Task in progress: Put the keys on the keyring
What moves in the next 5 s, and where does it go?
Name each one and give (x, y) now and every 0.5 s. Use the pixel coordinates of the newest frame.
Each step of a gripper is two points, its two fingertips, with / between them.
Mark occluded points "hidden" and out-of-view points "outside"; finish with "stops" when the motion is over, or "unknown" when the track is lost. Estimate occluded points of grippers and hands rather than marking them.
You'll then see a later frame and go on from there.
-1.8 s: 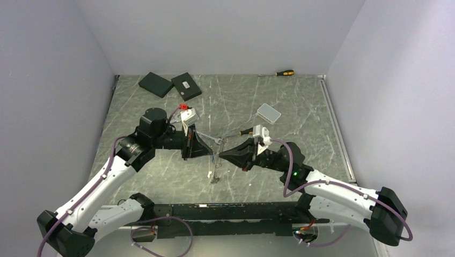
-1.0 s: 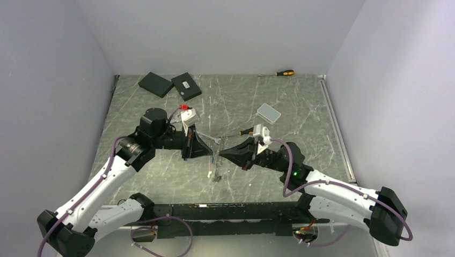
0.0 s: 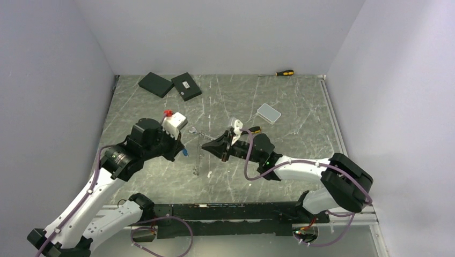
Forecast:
blue-headed key: (185, 152) (188, 154) (191, 155) (197, 155) (204, 155) stops
large metal keyring plate: (199, 156) (206, 168) (207, 170) stops
small black-headed key: (196, 171) (185, 183) stops
robot's left gripper: (184, 146)/(184, 146) (186, 150)/(186, 150) (190, 150)/(190, 150) (200, 153)/(200, 153) (207, 152)/(207, 152) stops
robot's right gripper: (202, 146)/(202, 146) (218, 166)/(218, 166) (221, 173)/(225, 167) (227, 168)/(231, 164) (221, 171)/(222, 169) (220, 176)/(222, 175) stops

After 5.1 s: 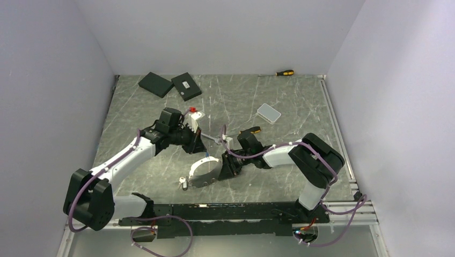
robot's right gripper: (218, 179)/(220, 177) (225, 167)/(228, 164) (228, 159)/(233, 155) (227, 166)/(232, 161) (227, 165)/(233, 161) (220, 155)/(225, 152) (224, 159)/(226, 155) (223, 161)/(224, 156) (220, 160)/(221, 157) (217, 160)/(217, 160) (226, 167)/(226, 167)

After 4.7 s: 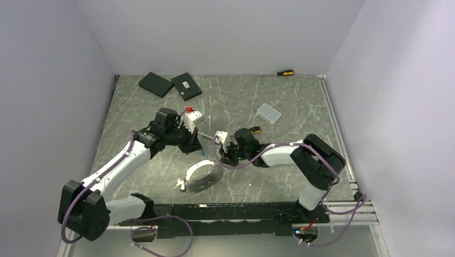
blue-headed key: (203, 153) (205, 151) (205, 150) (201, 148) (200, 147) (200, 147) (201, 146) (201, 143) (198, 147) (198, 150) (202, 148)
large metal keyring plate: (204, 176) (204, 176) (203, 175) (203, 175) (203, 174) (203, 172) (208, 160) (213, 149) (210, 155) (215, 150) (211, 149)
small black-headed key: (181, 185) (181, 185) (181, 185) (181, 185) (180, 185) (180, 185) (180, 185) hidden (207, 170) (221, 159) (219, 153)
robot's left gripper: (202, 148)/(202, 148) (203, 146)/(203, 146) (204, 145)/(204, 145) (199, 141)/(199, 141) (199, 142)/(199, 142) (199, 142)/(199, 142) (202, 141)/(202, 141) (200, 137)/(200, 137) (197, 141)/(197, 141) (197, 144)/(197, 144) (203, 142)/(203, 142)
robot's right gripper: (220, 162)/(220, 162) (225, 165)/(226, 165) (218, 159)/(218, 159) (221, 161)/(226, 156) (221, 160)/(222, 158) (221, 160)/(221, 160) (214, 146)/(214, 146) (213, 142)/(213, 142) (211, 147)/(211, 147) (212, 141)/(212, 141) (211, 139)/(211, 139)

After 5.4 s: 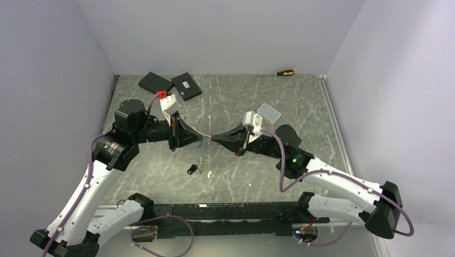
large metal keyring plate: (205, 153) (203, 153) (210, 145) (203, 148) (203, 145) (209, 144) (202, 149) (202, 147) stops
small black-headed key: (193, 169) (189, 167) (212, 158) (205, 166) (206, 154) (214, 153) (206, 164) (205, 155) (202, 154) stops

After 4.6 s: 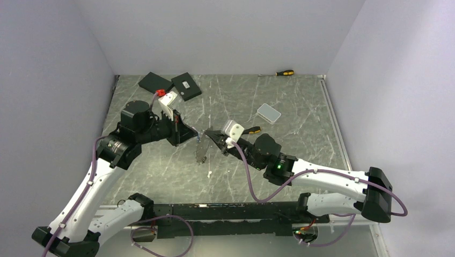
blue-headed key: (198, 137) (199, 139) (199, 140) (198, 140) (197, 141) (198, 142) (196, 143) (194, 143) (193, 144) (196, 145) (196, 146)
large metal keyring plate: (203, 146) (204, 145) (205, 145) (204, 145) (204, 143) (204, 149) (200, 148) (200, 152) stops
small black-headed key: (203, 160) (202, 157) (203, 156) (205, 154) (206, 151) (206, 163) (202, 157) (208, 163) stops
robot's left gripper: (197, 133)/(197, 133) (197, 133)/(197, 133) (198, 133)/(198, 133) (197, 134)/(197, 134) (197, 134)/(197, 134) (196, 135)/(196, 135) (195, 136)/(195, 136) (195, 137)/(195, 137) (196, 138)/(196, 138) (196, 140)/(196, 140) (198, 142)/(198, 142)
robot's right gripper: (205, 131)/(205, 131) (205, 132)/(205, 132) (204, 132)/(204, 132) (203, 134)/(203, 134) (202, 134)/(202, 134) (200, 135)/(200, 135) (199, 136)/(199, 135) (200, 139)/(201, 139) (198, 139)/(198, 138) (196, 145)/(199, 138) (213, 140)/(217, 128)

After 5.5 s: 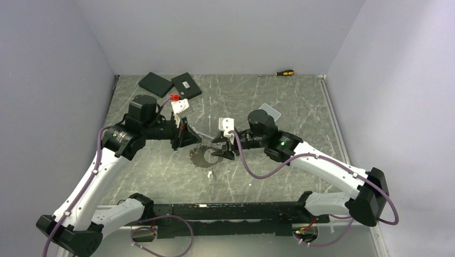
robot's right gripper: (212, 154)/(212, 142) (208, 149)/(208, 140) (206, 147)/(206, 140) (205, 144)/(205, 139) (204, 142)/(204, 142) (205, 134)/(205, 134) (208, 146)/(210, 134) (210, 150)/(211, 135) (209, 148)/(209, 142) (207, 146)/(207, 145) (208, 142)/(208, 142)

